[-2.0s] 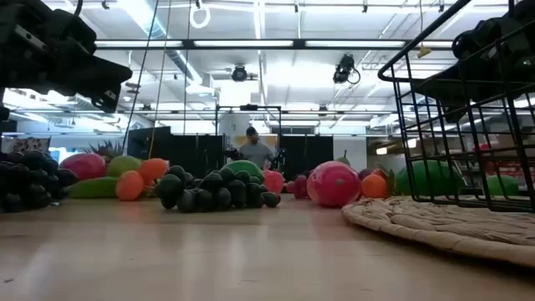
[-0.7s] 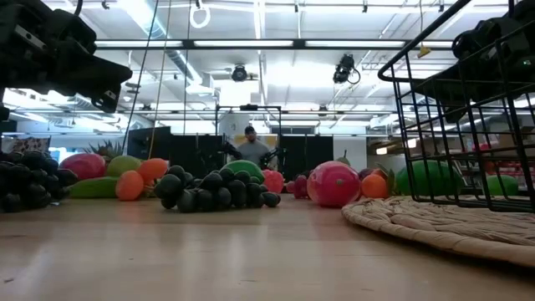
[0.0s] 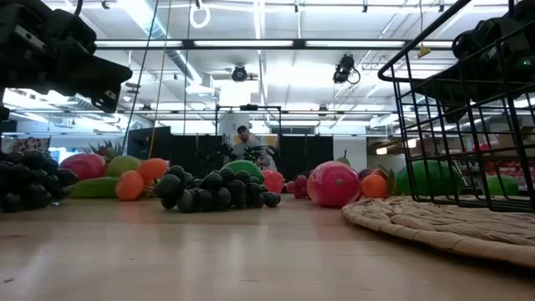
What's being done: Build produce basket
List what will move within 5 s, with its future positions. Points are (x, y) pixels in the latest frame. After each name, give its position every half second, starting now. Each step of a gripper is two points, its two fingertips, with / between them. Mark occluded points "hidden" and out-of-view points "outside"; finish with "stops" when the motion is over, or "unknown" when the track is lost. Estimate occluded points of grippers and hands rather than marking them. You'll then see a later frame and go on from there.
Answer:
robot's left gripper: (131, 77)/(129, 75) (131, 77)/(129, 75) (132, 77)/(129, 75) (137, 55)/(135, 52) (158, 65)/(152, 49) (187, 105)/(183, 92) (209, 124)/(204, 108) (202, 149)/(207, 131) (213, 171)/(225, 161) (209, 213)/(217, 210) (217, 201)/(220, 199)
robot's right gripper: (412, 88)/(412, 89) (412, 88)/(412, 89) (411, 90)/(410, 91) (411, 90)/(410, 91) (408, 69)/(407, 71) (404, 79)/(404, 80) (405, 92)/(406, 101) (404, 70)/(404, 89) (404, 63)/(404, 84) stops

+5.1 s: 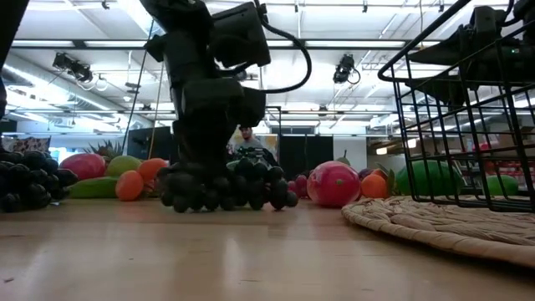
black grape bunch: (226, 186) (276, 84) (316, 2) hidden (406, 3) (445, 47) (505, 169) stops
robot's left gripper: (218, 195)/(220, 193) (274, 85)/(275, 82) outside outside outside outside outside (310, 50)/(317, 24) (276, 67)/(280, 47) (255, 83)/(255, 64) (244, 80)/(244, 60)
robot's right gripper: (405, 60)/(403, 84) (406, 53)/(404, 78) (408, 43)/(404, 70) (409, 40)/(404, 67) (410, 37)/(404, 66) (411, 36)/(404, 65) (412, 39)/(403, 70) (410, 54)/(402, 81) (401, 59)/(397, 85) (380, 67)/(380, 88) (330, 93)/(338, 102)

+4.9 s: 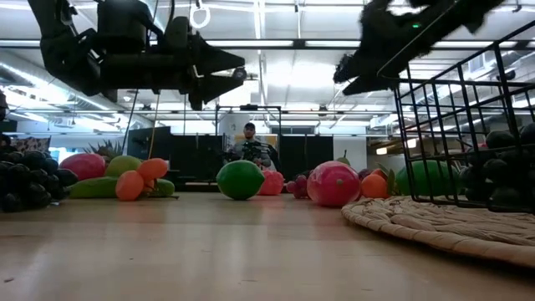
red grape bunch: (311, 184) (311, 184) (310, 184) (310, 184) (308, 166) (310, 86) (313, 5) hidden hidden (478, 150) (478, 150)
robot's left gripper: (244, 82)/(245, 63) (244, 65)/(235, 37) (241, 43)/(228, 15) (240, 43)/(228, 19) (238, 46)/(226, 24) (236, 47)/(223, 23) (236, 52)/(223, 29) (235, 59)/(223, 36) (233, 72)/(221, 50) (232, 79)/(220, 59) (232, 79)/(220, 59)
robot's right gripper: (335, 83)/(343, 95) (319, 132)/(327, 135) (327, 173)/(333, 171) (327, 183)/(331, 181) (323, 163)/(323, 162) (323, 106)/(323, 106) outside outside outside outside (357, 36)/(370, 48)

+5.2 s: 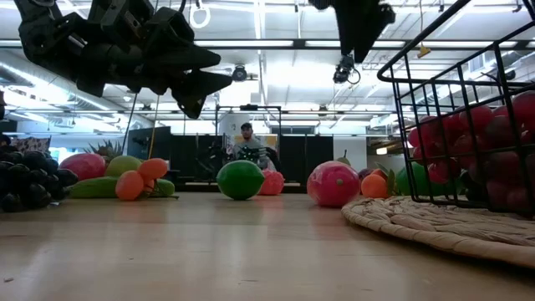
green pear: (342, 176) (342, 176) (342, 176) (342, 176) (342, 176) (342, 176) (342, 176) (341, 176) (341, 158) (338, 83) (399, 18)
robot's left gripper: (231, 82)/(220, 62) (230, 89)/(218, 69) (229, 89)/(218, 70) (230, 93)/(219, 74) (230, 95)/(219, 76) (229, 99)/(219, 80) stops
robot's right gripper: (347, 57)/(359, 65) (357, 118)/(370, 118) (333, 136)/(346, 136) (338, 143)/(349, 143) (343, 153)/(354, 153) (338, 152)/(347, 153) (343, 153)/(347, 153) (343, 152)/(343, 152) (342, 131)/(342, 131) (349, 50)/(350, 50) outside

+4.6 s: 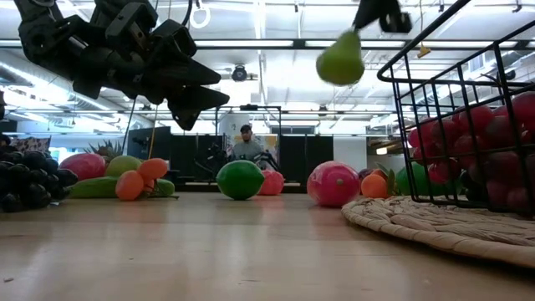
green pear: (340, 60) (420, 2) (483, 17) hidden hidden hidden hidden hidden hidden hidden hidden
small orange fruit cluster with leaves: (377, 184) (377, 184) (377, 184) (377, 184) (377, 184) (377, 184) (377, 184) (376, 184) (374, 184) (372, 182) (371, 173)
robot's left gripper: (229, 100)/(220, 80) (229, 100)/(220, 80) (228, 100)/(220, 80) (227, 99)/(217, 78) (228, 95)/(219, 74) (226, 95)/(215, 74) (225, 95)/(214, 74) (223, 92)/(210, 70) stops
robot's right gripper: (357, 24)/(357, 25) outside outside outside (381, 59)/(386, 66) (359, 129)/(367, 132) (376, 147)/(387, 147) (367, 165)/(388, 164) (362, 183)/(385, 184) (360, 182)/(377, 183) (363, 180)/(373, 182)

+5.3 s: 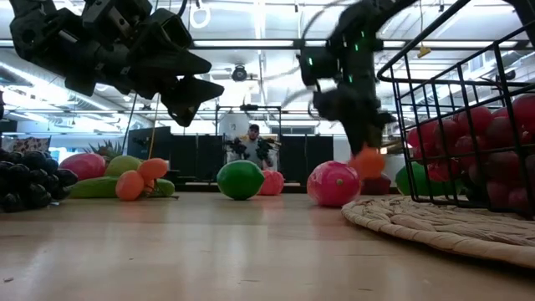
small orange fruit cluster with leaves: (368, 161) (396, 88) (423, 15) (511, 8) (527, 40) hidden hidden hidden hidden hidden hidden
dark green avocado: (429, 181) (429, 181) (429, 181) (429, 181) (429, 181) (429, 181) (429, 181) (429, 181) (426, 181) (421, 181) (418, 181)
robot's right gripper: (357, 151)/(367, 154) (353, 46)/(364, 56) outside outside outside (488, 16)/(504, 35) (400, 70)/(415, 73) (433, 126)/(439, 124) (438, 159)/(443, 160) (423, 172)/(430, 174) (417, 175)/(421, 175)

